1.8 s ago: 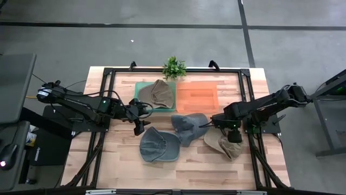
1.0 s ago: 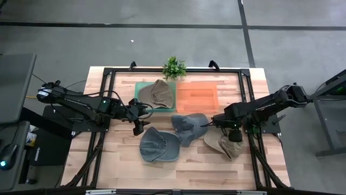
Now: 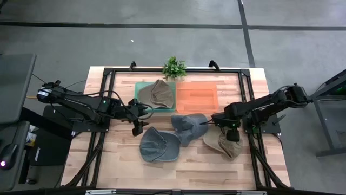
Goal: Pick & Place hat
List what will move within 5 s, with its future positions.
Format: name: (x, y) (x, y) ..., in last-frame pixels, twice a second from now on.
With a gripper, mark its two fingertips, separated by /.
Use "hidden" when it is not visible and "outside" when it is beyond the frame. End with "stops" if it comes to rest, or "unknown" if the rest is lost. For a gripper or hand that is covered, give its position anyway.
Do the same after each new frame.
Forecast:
tan baseball cap: (223, 143) (224, 141) (224, 140) (224, 140) (224, 141) (223, 142) (223, 144) (222, 146) (224, 148) (222, 146) (215, 140)
robot's left gripper: (147, 115)/(149, 123) (147, 115)/(149, 123) (147, 115)/(149, 123) (147, 115)/(149, 123) (147, 115)/(149, 124) (147, 115)/(149, 124) (147, 115)/(149, 123) (147, 115)/(149, 123) (147, 115)/(149, 123) (148, 116)/(149, 125) (162, 116)/(162, 123)
robot's right gripper: (233, 133)/(233, 125) (233, 129)/(232, 121) (228, 129)/(228, 121) (229, 130)/(230, 123) (228, 134)/(229, 128) (227, 135)/(228, 129) (229, 139)/(230, 133) (231, 138)/(231, 137) (231, 141)/(231, 140) (238, 138)/(238, 137) (229, 129)/(229, 129)

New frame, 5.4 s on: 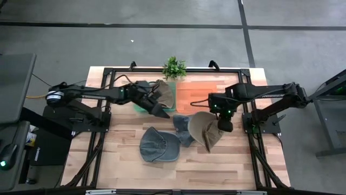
tan baseball cap: (206, 131) (194, 131) (184, 124) (183, 121) (182, 120) (182, 120) (183, 121) (183, 118) (180, 102) (175, 89) (163, 83)
robot's left gripper: (168, 117)/(170, 118) (178, 112)/(181, 114) (178, 113)/(181, 116) (176, 115)/(179, 117) (177, 118)/(177, 118) (177, 119)/(177, 119) (177, 119)/(177, 119) (179, 117)/(179, 117) (181, 106)/(181, 106) (169, 86)/(169, 86) (157, 83)/(157, 83)
robot's right gripper: (220, 122)/(220, 121) (208, 120)/(208, 120) (198, 113)/(198, 112) (197, 111)/(197, 110) (196, 111)/(196, 110) (196, 112)/(196, 110) (197, 111)/(198, 106) (207, 98)/(209, 93) (210, 103)/(212, 98) (210, 110)/(213, 106) (207, 115)/(210, 112)

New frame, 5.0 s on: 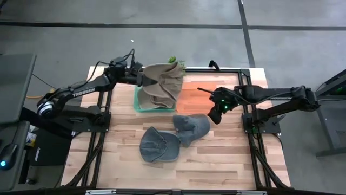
tan baseball cap: (164, 83) (158, 84) (156, 86) (154, 88) (154, 88) stops
robot's left gripper: (158, 82)/(158, 82) (152, 87)/(152, 87) (149, 90)/(149, 90) (148, 91)/(148, 91) (148, 92)/(148, 92) (148, 93)/(148, 93) stops
robot's right gripper: (207, 115)/(210, 112) (199, 112)/(201, 108) (181, 98)/(184, 97) (174, 92)/(177, 91) (174, 89)/(177, 89) (170, 89)/(173, 89) (162, 89)/(165, 89) stops

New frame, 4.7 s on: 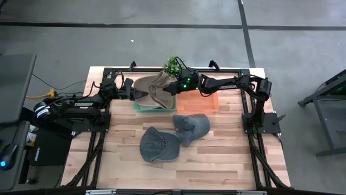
tan baseball cap: (155, 90) (155, 91) (155, 93) (156, 94) (157, 95) (158, 92) (158, 87) (152, 89) (147, 93) (148, 95) (152, 94)
robot's left gripper: (149, 94)/(148, 93) (149, 94)/(148, 93) (149, 94)/(148, 93) (149, 92)/(148, 92) (142, 84)/(141, 84) (142, 77)/(140, 78) (140, 71)/(140, 73) (134, 57)/(134, 59) stops
robot's right gripper: (163, 90)/(163, 90) (163, 90)/(163, 90) (163, 90)/(163, 90) (163, 90)/(163, 90) (163, 90)/(163, 90) (162, 88)/(162, 88) (157, 82)/(157, 82) (150, 88)/(150, 88) (142, 91)/(142, 91) (147, 93)/(147, 93) (154, 89)/(154, 89)

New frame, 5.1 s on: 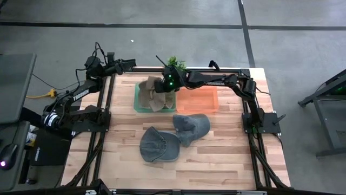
robot's left gripper: (135, 60)/(135, 61) (136, 61)/(136, 62) (136, 61)/(136, 63) (136, 63)/(136, 64) (137, 64)/(136, 66) (139, 69)/(137, 71) (148, 79)/(146, 82) (151, 89)/(151, 91) (151, 101)/(151, 101) (142, 112)/(142, 112) (138, 127)/(138, 127)
robot's right gripper: (155, 90)/(155, 90) (161, 91)/(161, 91) (160, 93)/(160, 93) (158, 93)/(159, 92) (160, 92)/(164, 91) (168, 89)/(172, 87) (180, 87)/(183, 84) (188, 94)/(189, 93) (196, 103)/(197, 103) (201, 110)/(201, 110) (199, 113)/(199, 113)

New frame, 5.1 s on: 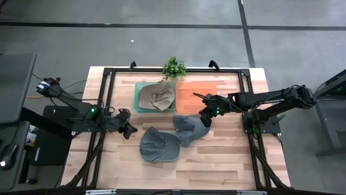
blue denim cap: (159, 145) (159, 145) (159, 145) (159, 145) (160, 145) (161, 146) (162, 146) (162, 144) (159, 140) (157, 133) (153, 131)
robot's left gripper: (138, 130)/(138, 130) (140, 144)/(140, 144) (138, 146)/(141, 146) (136, 144)/(143, 145) (139, 147)/(145, 147) (142, 148)/(148, 148) (144, 146)/(144, 146) (145, 143)/(145, 143) (147, 137)/(147, 137) (148, 130)/(148, 130) (149, 129)/(149, 129)
robot's right gripper: (199, 113)/(199, 113) (198, 118)/(199, 118) (198, 121)/(199, 118) (198, 121)/(199, 118) (198, 122)/(199, 119) (198, 124)/(199, 121) (199, 126)/(200, 123) (197, 126)/(199, 123) (195, 126)/(197, 123) (183, 127)/(186, 123) (173, 132)/(175, 126)

